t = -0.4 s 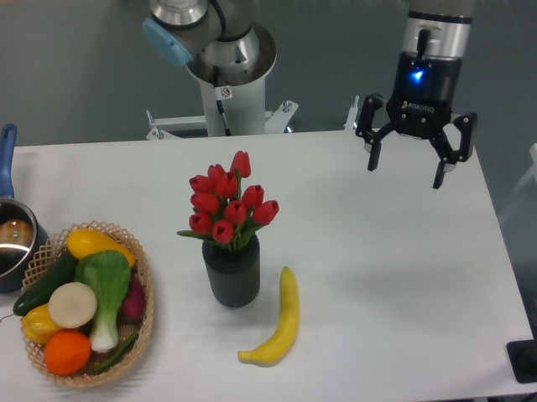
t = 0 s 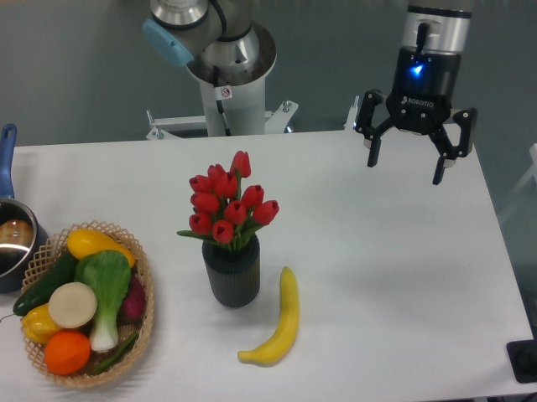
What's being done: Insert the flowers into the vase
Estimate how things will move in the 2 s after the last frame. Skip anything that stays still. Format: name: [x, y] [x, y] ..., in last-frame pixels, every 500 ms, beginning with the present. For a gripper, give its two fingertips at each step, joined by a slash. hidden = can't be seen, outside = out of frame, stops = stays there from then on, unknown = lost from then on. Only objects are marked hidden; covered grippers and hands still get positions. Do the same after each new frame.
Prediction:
gripper: [434, 181]/[374, 165] [412, 192]/[355, 173] [417, 191]/[361, 173] [403, 205]/[352, 183] [405, 196]/[354, 175]

